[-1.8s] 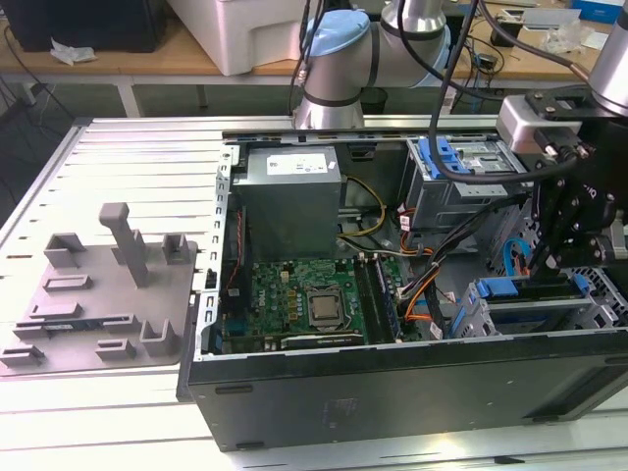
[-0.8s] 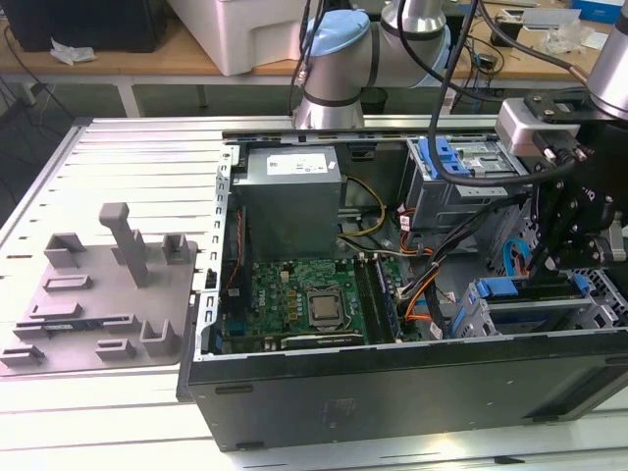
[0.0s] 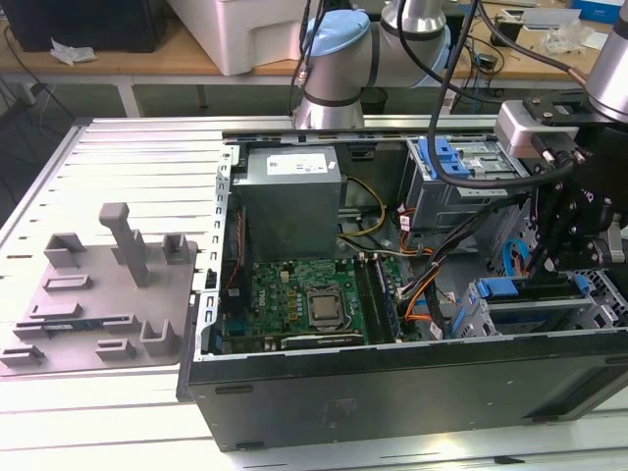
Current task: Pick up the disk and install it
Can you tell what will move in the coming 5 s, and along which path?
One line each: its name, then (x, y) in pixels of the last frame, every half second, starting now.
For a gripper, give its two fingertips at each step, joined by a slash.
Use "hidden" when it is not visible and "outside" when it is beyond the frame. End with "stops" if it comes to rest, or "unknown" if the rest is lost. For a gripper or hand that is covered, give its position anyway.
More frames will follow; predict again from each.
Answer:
gripper: (538, 272)/(541, 276) (538, 272)/(540, 277) (539, 273)/(541, 277) (539, 273)/(541, 278) (538, 273)/(541, 278) (538, 274)/(541, 278) (538, 274)/(540, 278) (537, 271)/(542, 281) (535, 266)/(544, 286) (534, 259)/(544, 279) (528, 249)/(538, 269)

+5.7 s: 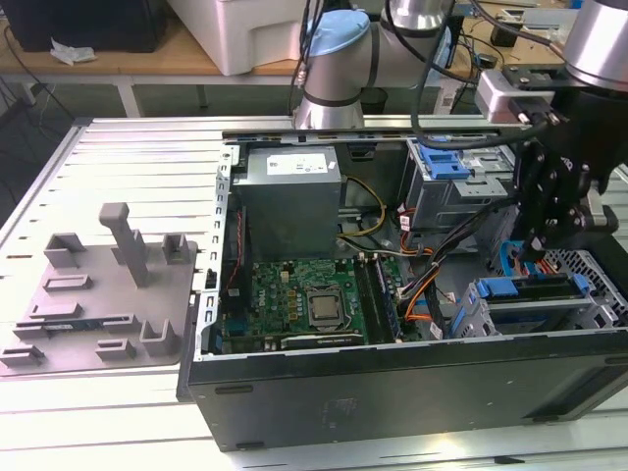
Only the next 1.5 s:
gripper: (521, 240)/(530, 259) (510, 234)/(519, 253) (500, 230)/(509, 248) (492, 235)/(494, 241)

